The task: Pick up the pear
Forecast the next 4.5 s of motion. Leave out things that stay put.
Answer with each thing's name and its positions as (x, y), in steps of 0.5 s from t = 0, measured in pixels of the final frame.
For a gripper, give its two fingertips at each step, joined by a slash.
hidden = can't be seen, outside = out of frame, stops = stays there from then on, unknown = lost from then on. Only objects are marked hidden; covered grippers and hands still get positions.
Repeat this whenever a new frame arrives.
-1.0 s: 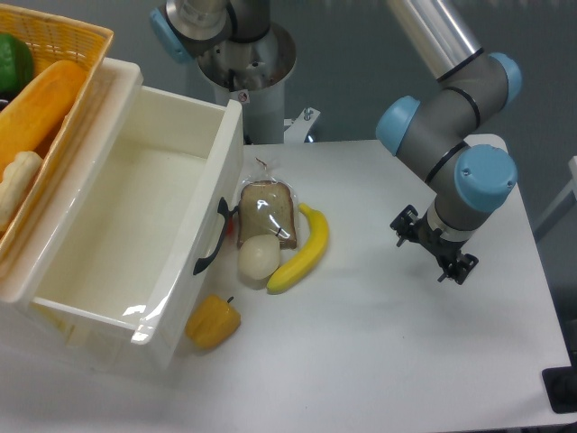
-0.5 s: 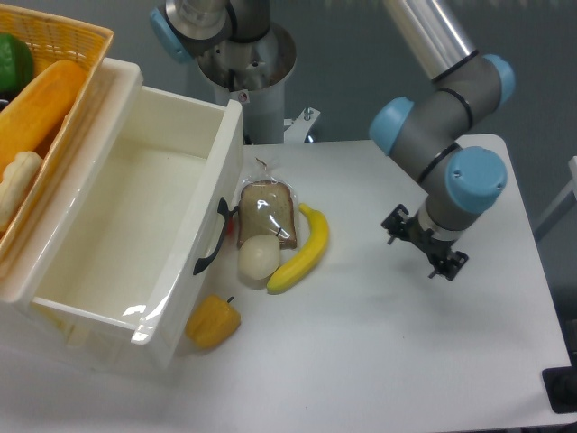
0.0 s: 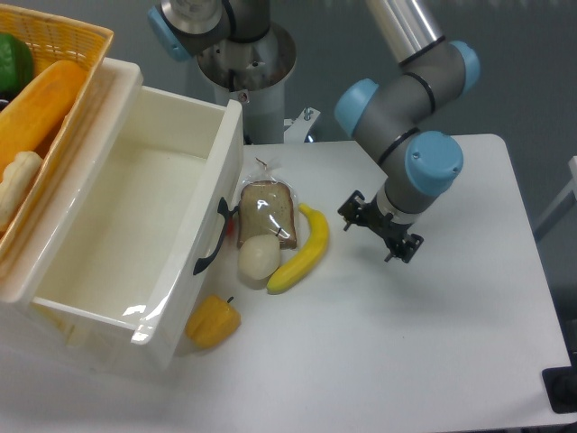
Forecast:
pale whitish pear: (260, 256) (260, 256) (260, 256) (260, 256) (260, 256) (260, 256) (263, 255) (281, 258) (322, 266) (359, 268)
gripper: (385, 258)/(348, 230) (344, 251)/(306, 226) (319, 241)/(284, 214) (302, 238)/(276, 218) (296, 238)/(276, 223) (290, 237)/(276, 226) (288, 233)/(288, 233) (304, 234)/(304, 234) (345, 238)/(345, 238) (397, 237)/(397, 237)

